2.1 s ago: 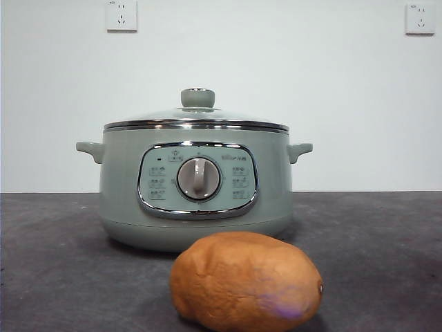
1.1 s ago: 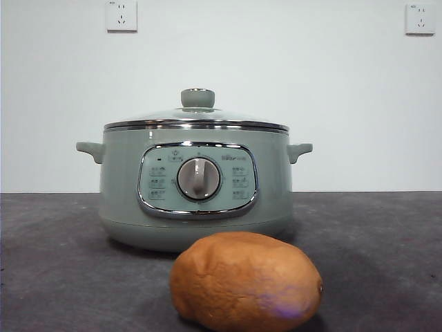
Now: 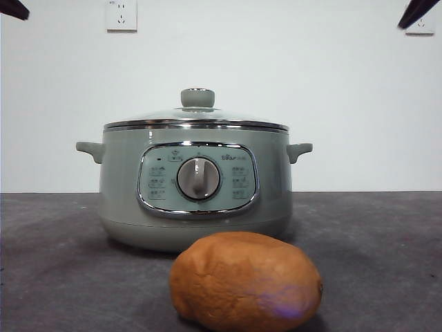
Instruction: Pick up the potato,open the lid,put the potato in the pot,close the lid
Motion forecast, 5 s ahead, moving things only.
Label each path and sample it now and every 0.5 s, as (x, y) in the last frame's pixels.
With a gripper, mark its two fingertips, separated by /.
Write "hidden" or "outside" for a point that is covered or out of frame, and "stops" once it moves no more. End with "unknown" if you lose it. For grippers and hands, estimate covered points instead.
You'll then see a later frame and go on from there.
orange-brown potato: (246, 282) (246, 282) (246, 282) (246, 282) (259, 250) (293, 168) (346, 58) (364, 39) (356, 37) (309, 16) (237, 56)
glass pot lid with green knob: (197, 115) (197, 115) (197, 115) (197, 115) (197, 115) (197, 115) (197, 115) (197, 115) (197, 115) (179, 74) (93, 47)
left gripper: (61, 0)/(28, 16) (58, 64)/(25, 161) (72, 60)/(44, 166) (75, 59)/(48, 168) (90, 40)/(59, 131) (130, 7)/(91, 54) (212, 69)/(167, 85) (224, 95)/(180, 105) (214, 99)/(184, 102) (192, 52)/(165, 56) (109, 24)/(80, 26)
right gripper: (342, 0)/(401, 28) (308, 106)/(375, 168) (229, 198)/(309, 216) (200, 290)/(289, 259) (228, 288)/(305, 249) (277, 187)/(338, 165) (332, 70)/(394, 66) (357, 46)/(415, 45) (341, 45)/(398, 43) (285, 17)/(346, 28) (214, 64)/(267, 72)

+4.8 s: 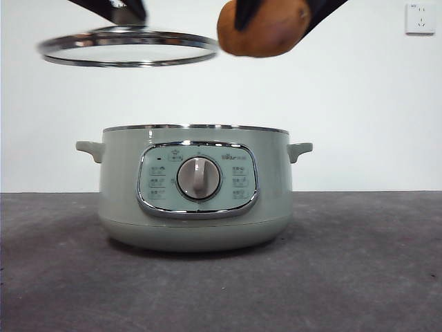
orange-brown potato: (264, 22) (191, 113) hidden hidden hidden hidden hidden hidden hidden hidden hidden
glass pot lid with green knob: (128, 42) (34, 55) (33, 55) (57, 56) (116, 79) (175, 104) (198, 115) stops
left gripper: (144, 18)/(116, 22) (52, 34)/(21, 32) (49, 34)/(18, 33) (73, 33)/(41, 33) (134, 54)/(103, 55) (193, 83)/(162, 84) (213, 102)/(185, 102) (220, 102)/(179, 108) (176, 25)/(130, 36) outside outside
right gripper: (240, 28)/(296, 41) (170, 123)/(218, 125) (166, 169)/(217, 171) (194, 78)/(255, 90) (258, 18)/(323, 39) outside outside outside outside outside outside

